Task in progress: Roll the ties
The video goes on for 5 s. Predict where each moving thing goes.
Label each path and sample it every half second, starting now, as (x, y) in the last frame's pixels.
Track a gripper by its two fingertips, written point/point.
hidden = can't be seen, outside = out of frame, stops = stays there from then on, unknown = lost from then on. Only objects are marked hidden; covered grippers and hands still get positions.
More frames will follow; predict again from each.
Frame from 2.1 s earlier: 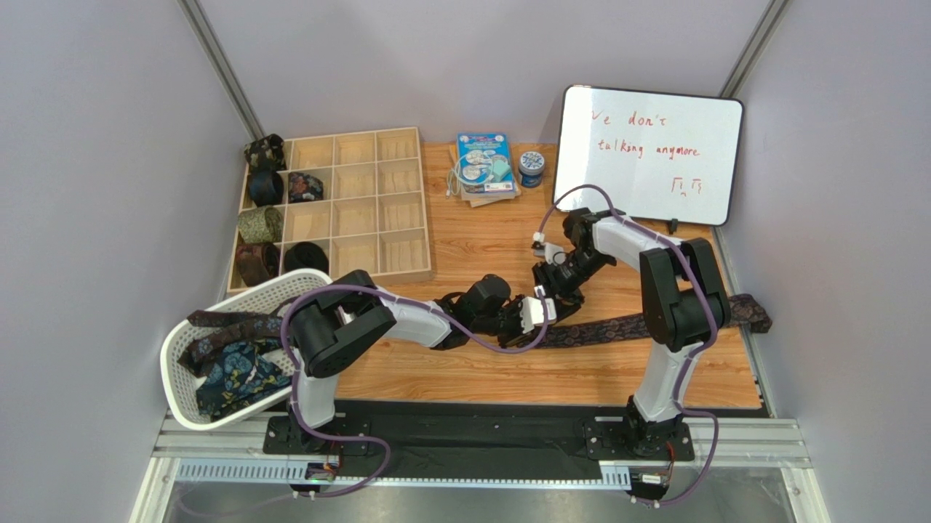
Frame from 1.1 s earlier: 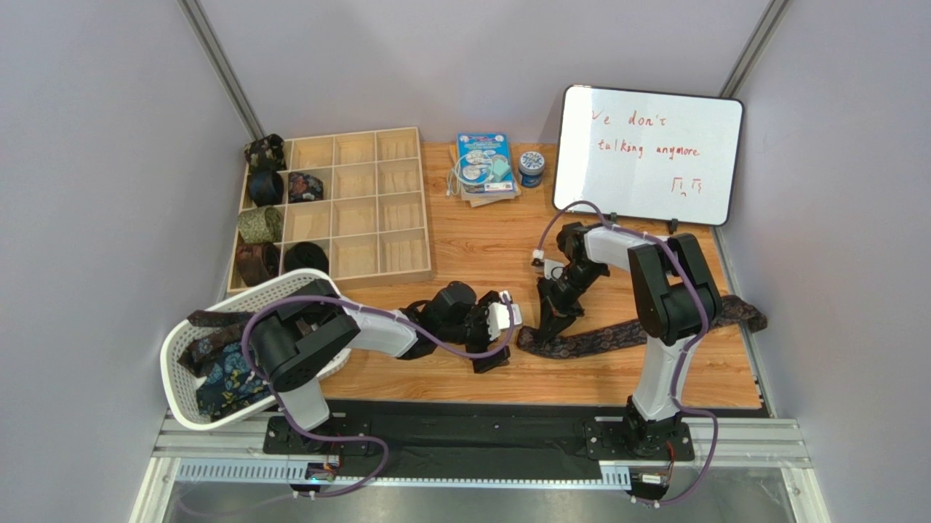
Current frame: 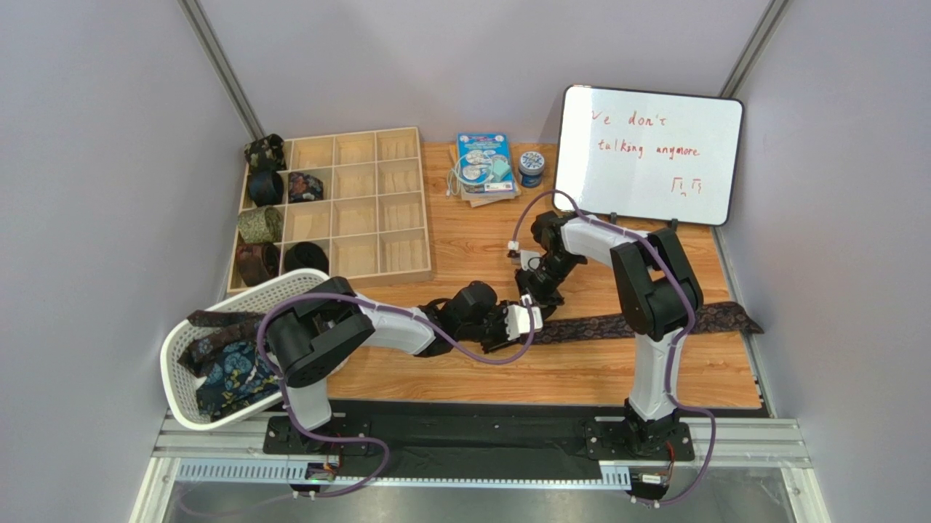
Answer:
robot's left gripper: (516, 328)/(518, 341) (506, 319)/(512, 340) (491, 317)/(498, 343) (508, 322)/(510, 336) (525, 320)/(527, 335) (525, 322)/(527, 334) (531, 323)/(533, 333) (538, 320)/(540, 330) stops
robot's right gripper: (525, 331)/(525, 331) (524, 330)/(524, 330) (524, 332)/(524, 332) (524, 332)/(524, 332) (524, 334)/(524, 334) (526, 333)/(526, 333) (532, 332)/(532, 332) (540, 328)/(540, 328) (544, 321)/(547, 322) (547, 309)/(555, 311) (543, 312)/(554, 315)

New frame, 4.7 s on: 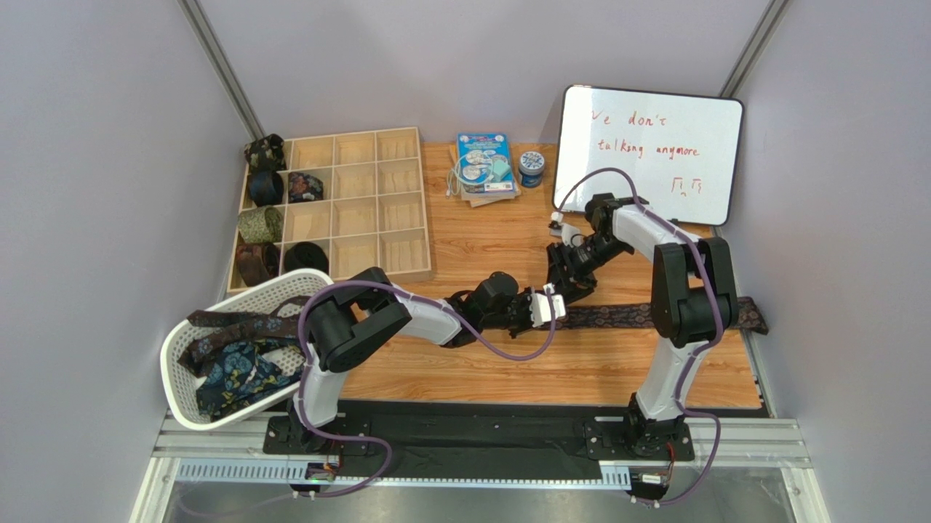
dark patterned tie: (652, 315) (650, 317) (643, 321) (636, 325) (637, 323) (637, 318) (634, 317) (633, 317) (630, 317) (627, 317) (619, 321)
robot's left gripper: (540, 318)/(542, 326) (540, 318)/(542, 326) (512, 306)/(518, 333) (503, 310)/(508, 347) (524, 311)/(525, 349) (522, 319)/(523, 328) (516, 309)/(520, 333) (510, 307)/(514, 336) (518, 317)/(519, 324) (515, 324)/(515, 328) (508, 332)/(508, 336)
robot's right gripper: (544, 304)/(555, 307) (546, 316)/(549, 317) (552, 326)/(552, 326) (543, 329)/(543, 329) (532, 324)/(532, 324) (530, 322)/(530, 322) (530, 321)/(530, 321) (529, 321)/(529, 321) (528, 322)/(528, 322) (544, 301)/(553, 301) (546, 324)/(560, 320)

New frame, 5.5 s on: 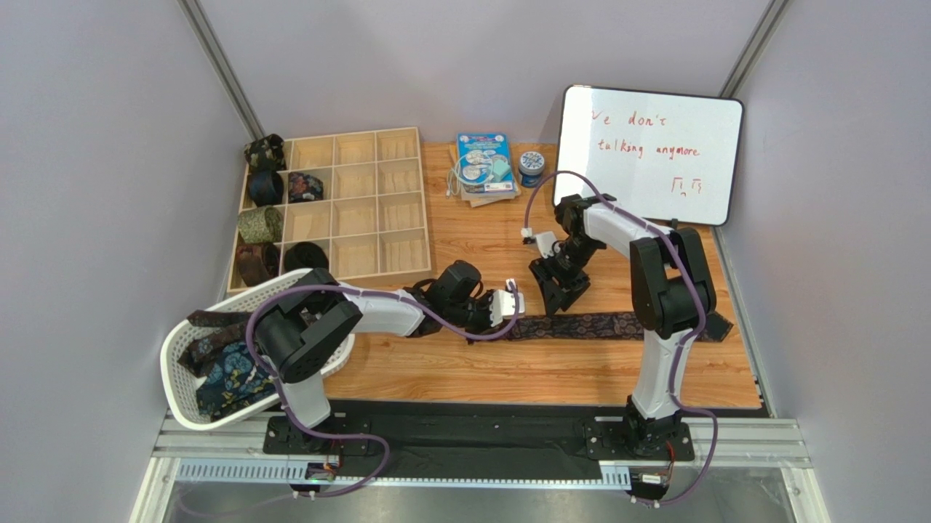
robot's left gripper: (503, 331)/(503, 335) (499, 325)/(500, 329) (499, 325)/(500, 329) (499, 325)/(500, 329) (499, 326)/(500, 330) (499, 326)/(500, 330) (497, 318)/(501, 343) (492, 314)/(497, 344) (506, 307)/(509, 332) (507, 324)/(507, 330) (502, 316)/(504, 340)
robot's right gripper: (549, 316)/(562, 310) (554, 320)/(561, 316) (522, 306)/(529, 305) (500, 321)/(513, 325) (499, 320)/(508, 324) (501, 322)/(502, 322) (511, 328)/(511, 328) stops

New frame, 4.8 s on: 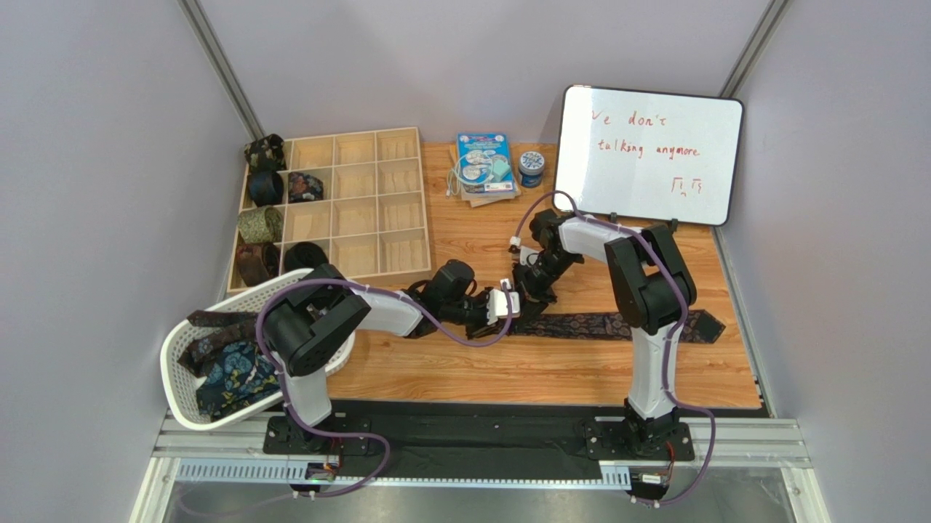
robot's left gripper: (506, 324)/(506, 332) (495, 311)/(499, 337) (511, 313)/(513, 323) (514, 318)/(516, 329) (520, 316)/(521, 327) (524, 316)/(525, 326) (524, 316)/(525, 326) (509, 309)/(513, 338) (515, 306)/(521, 337) (527, 318)/(529, 330) (521, 320)/(522, 330)
robot's right gripper: (515, 325)/(515, 325) (516, 326)/(516, 326) (516, 326)/(516, 326) (517, 325)/(517, 325) (524, 321)/(526, 321) (528, 304)/(541, 307) (528, 314)/(530, 315) (534, 323)/(534, 323) (534, 323)/(534, 323) (531, 325)/(531, 325) (534, 311)/(542, 313)

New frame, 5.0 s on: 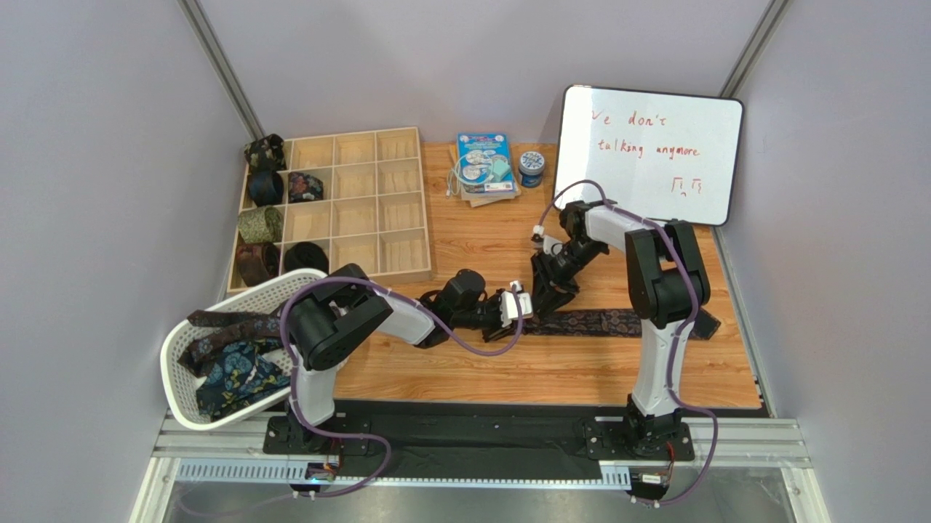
dark patterned tie: (612, 323) (605, 331) (603, 335) (601, 337) (601, 337) (601, 337) (602, 337) (604, 337) (604, 337) (600, 329) (591, 320)
robot's left gripper: (522, 321)/(523, 330) (513, 320)/(515, 329) (506, 323)/(508, 332) (506, 322)/(508, 332) (506, 322)/(508, 331) (507, 321)/(509, 330) (502, 314)/(507, 336) (490, 314)/(496, 342) (509, 310)/(510, 346) (508, 322)/(510, 331) (499, 322)/(503, 331)
robot's right gripper: (532, 313)/(540, 315) (545, 322)/(550, 322) (547, 324)/(550, 324) (526, 307)/(537, 309) (517, 320)/(525, 322) (518, 325)/(523, 327) (522, 330)/(522, 330) (528, 336)/(528, 336) (528, 337)/(528, 337) (524, 332)/(524, 332) (513, 317)/(519, 317)

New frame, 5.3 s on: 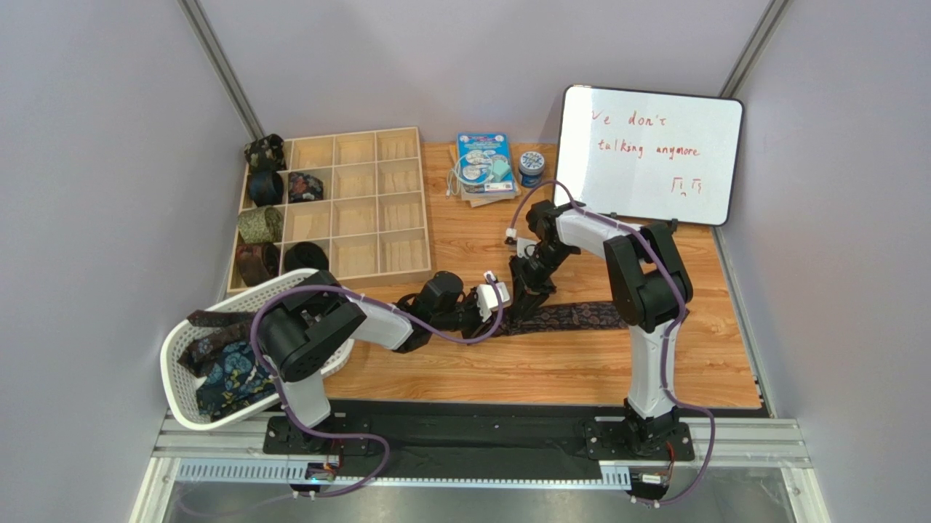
dark patterned tie: (586, 315) (586, 315) (586, 315) (589, 315) (592, 315) (596, 315) (603, 315) stops
robot's left gripper: (499, 322)/(503, 331) (490, 319)/(499, 343) (498, 318)/(503, 332) (516, 311)/(520, 324) (519, 311)/(523, 325) (523, 312)/(526, 325) (528, 310)/(531, 322) (530, 311)/(533, 322) (530, 311)/(533, 322) (524, 308)/(529, 329) (511, 319)/(517, 346)
robot's right gripper: (516, 317)/(517, 317) (520, 323)/(520, 323) (520, 323)/(520, 323) (519, 324)/(519, 324) (521, 324)/(521, 324) (526, 322)/(526, 322) (531, 318)/(535, 318) (533, 302)/(549, 305) (530, 309)/(539, 310) (537, 315)/(537, 315) (543, 319)/(543, 319)

